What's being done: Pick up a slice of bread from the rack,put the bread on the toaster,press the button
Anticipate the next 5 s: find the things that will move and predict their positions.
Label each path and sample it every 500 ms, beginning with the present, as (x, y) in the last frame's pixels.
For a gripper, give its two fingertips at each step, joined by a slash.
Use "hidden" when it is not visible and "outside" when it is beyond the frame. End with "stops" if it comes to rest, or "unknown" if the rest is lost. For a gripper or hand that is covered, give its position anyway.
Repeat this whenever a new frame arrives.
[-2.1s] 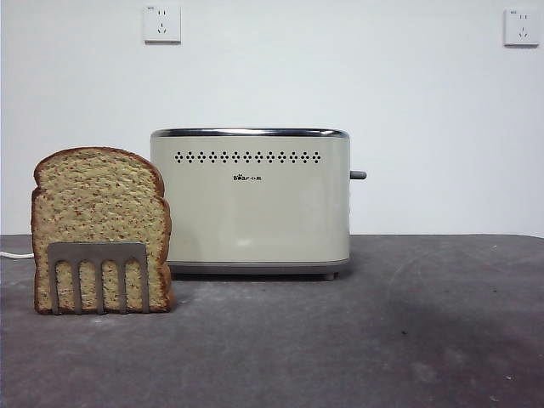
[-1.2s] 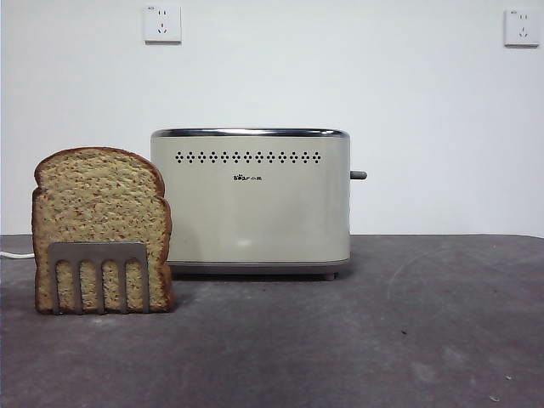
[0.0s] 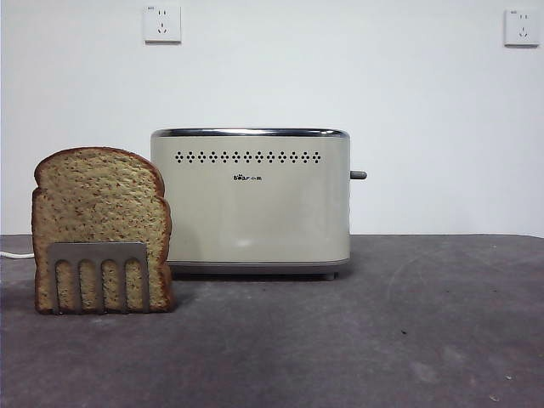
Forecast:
slice of bread: (102, 231) (102, 231) (101, 232) (100, 212) (137, 108) (203, 26) (238, 71) (242, 101) (245, 109) (250, 148) (256, 147)
left gripper: outside (106, 104)/(101, 96) (111, 170)/(116, 164) (111, 170)/(113, 166) (111, 139)/(113, 135) outside (238, 47)/(239, 48) (247, 76)/(248, 76) (249, 82)/(250, 82) (252, 109)/(250, 107) (249, 60)/(231, 51)
right gripper: outside outside outside outside outside outside outside outside outside (504, 19)/(509, 23) (435, 54)/(438, 58)

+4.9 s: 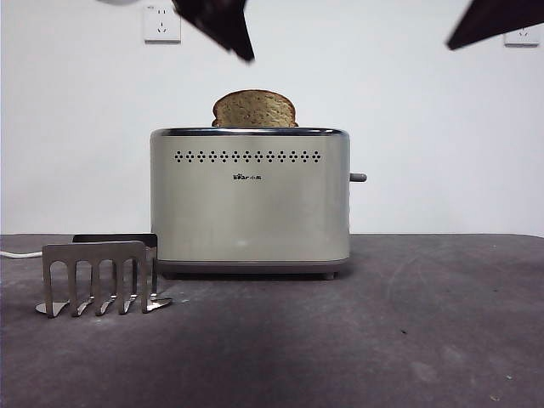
slice of bread: (256, 147) (256, 147) (256, 147) (256, 159) (256, 178) (256, 178) (255, 171) (253, 153) (252, 145) stops
gray toaster lever: (359, 178) (359, 178) (359, 178) (359, 191) (359, 211) (359, 212) (359, 203) (359, 185) (359, 175) stops
right gripper: (448, 44)/(451, 48) (384, 94)/(386, 97) (366, 145)/(368, 147) (354, 177)/(357, 180) (351, 202)/(353, 204) (350, 202)/(353, 204) (350, 202)/(353, 204) outside outside outside outside

